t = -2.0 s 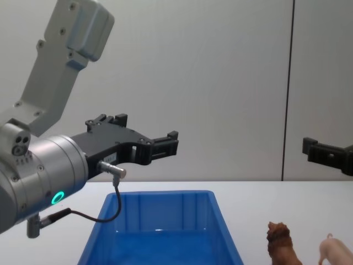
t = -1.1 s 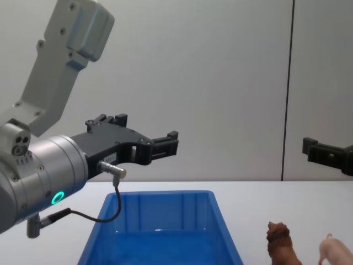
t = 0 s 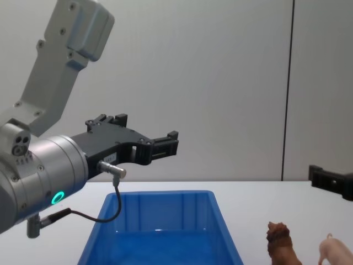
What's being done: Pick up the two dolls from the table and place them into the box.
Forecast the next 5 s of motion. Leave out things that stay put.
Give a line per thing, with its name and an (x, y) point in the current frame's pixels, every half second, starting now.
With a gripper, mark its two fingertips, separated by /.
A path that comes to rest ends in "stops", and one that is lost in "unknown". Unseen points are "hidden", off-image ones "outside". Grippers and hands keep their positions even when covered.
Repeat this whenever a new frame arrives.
pink toy pig: (339, 257) (339, 257) (339, 257) (339, 257) (339, 257) (338, 254) (324, 235) (287, 209) (250, 183) (207, 190) (174, 247)
right gripper: (314, 173)/(352, 167) (315, 202)/(352, 197) (317, 232)/(352, 226) (313, 252)/(352, 246) (322, 263)/(352, 258) (328, 262)/(352, 259) (318, 243)/(344, 240) (282, 217)/(307, 214) (246, 190)/(271, 187) (206, 186)/(231, 182) (184, 193)/(216, 187)

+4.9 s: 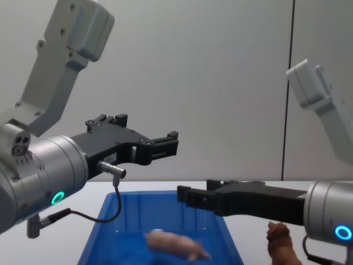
pink toy pig: (176, 245) (164, 252) stops
brown toy lion: (283, 252) (283, 252) (283, 252) (283, 252) (283, 252) (283, 252) (283, 252) (281, 245) (270, 214) (239, 176) (187, 219)
right gripper: (183, 194)/(212, 187) (188, 192)/(229, 184) (224, 184)/(270, 177) (262, 191)/(313, 186) (276, 216)/(329, 210) (274, 243)/(323, 238) (269, 257)/(303, 252) (274, 250)/(299, 247) (266, 219)/(287, 216) (235, 181)/(255, 177) (201, 179)/(227, 176)

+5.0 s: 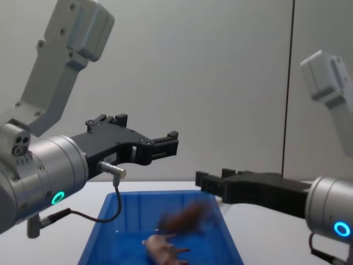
pink toy pig: (164, 252) (151, 252) (147, 254) stops
brown toy lion: (187, 219) (195, 247) (193, 256) stops
left gripper: (174, 138)/(122, 120) (174, 138)/(122, 120) (174, 138)/(122, 120) (173, 139)/(122, 121) (164, 143)/(113, 126) (137, 158)/(85, 142) (100, 180)/(46, 164) (77, 207)/(24, 191) (65, 239)/(13, 221) (56, 264)/(6, 245) (60, 264)/(16, 263)
right gripper: (201, 179)/(227, 176) (191, 190)/(234, 187) (219, 184)/(265, 180) (259, 177)/(310, 174) (290, 172)/(345, 170) (298, 171)/(352, 169) (301, 170)/(352, 169) stops

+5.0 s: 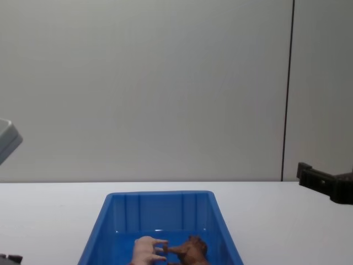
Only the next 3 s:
blue ball: hidden hidden (49, 248) (79, 205) hidden hidden hidden
left gripper: (60, 264)/(16, 263) (45, 264)/(15, 264) (53, 248)/(30, 242) (87, 199)/(64, 193) (127, 175)/(97, 166) (168, 159)/(128, 146) (200, 146)/(154, 130)

